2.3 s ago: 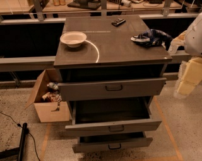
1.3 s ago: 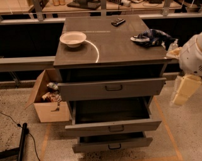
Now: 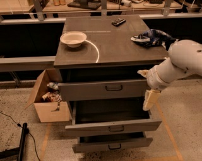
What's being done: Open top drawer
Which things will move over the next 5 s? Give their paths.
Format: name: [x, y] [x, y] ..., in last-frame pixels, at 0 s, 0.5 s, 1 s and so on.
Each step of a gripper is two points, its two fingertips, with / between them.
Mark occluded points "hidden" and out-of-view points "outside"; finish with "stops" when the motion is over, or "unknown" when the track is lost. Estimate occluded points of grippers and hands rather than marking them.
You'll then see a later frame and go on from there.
gray top drawer: [112, 82] [112, 82] [112, 82] [112, 82] [112, 82] [112, 83] [113, 86] stops
robot gripper with cream fingers: [138, 72]/[145, 109] [132, 72]/[141, 106] [128, 74]/[138, 106] [127, 73]/[138, 103] [127, 76]/[135, 99] [127, 80]/[131, 94] [127, 87]/[131, 96] [125, 83]/[132, 97] [125, 74]/[137, 99] [126, 78]/[132, 89] [127, 80]/[129, 81]

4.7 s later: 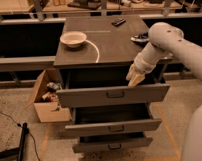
gray top drawer: [113, 86] [113, 86] [113, 86] [113, 86] [113, 86] [113, 88] [114, 89] [114, 92] [115, 94] [115, 96] [116, 99]
robot gripper with cream fingers: [127, 79]/[130, 86] [127, 79]/[129, 81] [128, 78]/[130, 79] [128, 79]/[130, 81] [127, 82]/[129, 84] [126, 86]/[128, 88] [124, 90]/[127, 92] [124, 95]/[127, 96] [126, 98]/[128, 99] [128, 102]/[131, 103] [131, 106]/[134, 107]

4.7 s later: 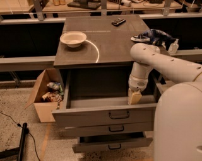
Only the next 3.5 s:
gray top drawer: [116, 97] [116, 99] [116, 102] [117, 104] [118, 107] [118, 108] stops
robot gripper with cream fingers: [129, 103]/[132, 105] [132, 107]/[135, 109] [135, 111]/[138, 112] [138, 115]/[141, 117] [143, 120]/[146, 121] [147, 122]/[150, 124] [150, 119]/[153, 121] [152, 114]/[155, 116]

